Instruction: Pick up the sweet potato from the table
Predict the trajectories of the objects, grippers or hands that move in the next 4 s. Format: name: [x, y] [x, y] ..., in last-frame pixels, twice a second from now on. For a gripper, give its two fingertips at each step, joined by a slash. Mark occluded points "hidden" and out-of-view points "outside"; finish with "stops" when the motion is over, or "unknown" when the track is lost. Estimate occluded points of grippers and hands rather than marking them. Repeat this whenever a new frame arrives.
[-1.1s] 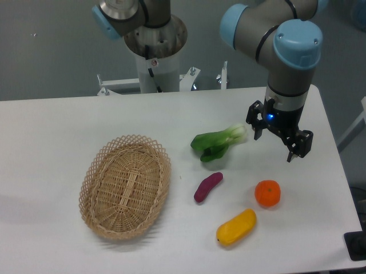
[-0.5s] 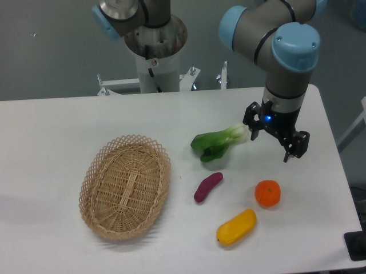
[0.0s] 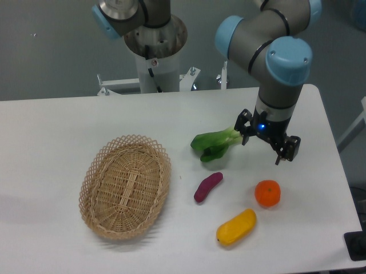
purple sweet potato: [208, 187] [208, 187] [208, 187] [208, 187] [208, 187] [218, 187] [240, 180] [273, 152] [292, 135]
gripper: [276, 160]/[246, 142] [263, 173]/[233, 157] [245, 177]/[219, 160] [224, 187]/[199, 172] [219, 189]/[202, 178] [218, 189]/[211, 185] [247, 181]/[240, 176] [278, 152]/[271, 146] [296, 136]/[289, 131]

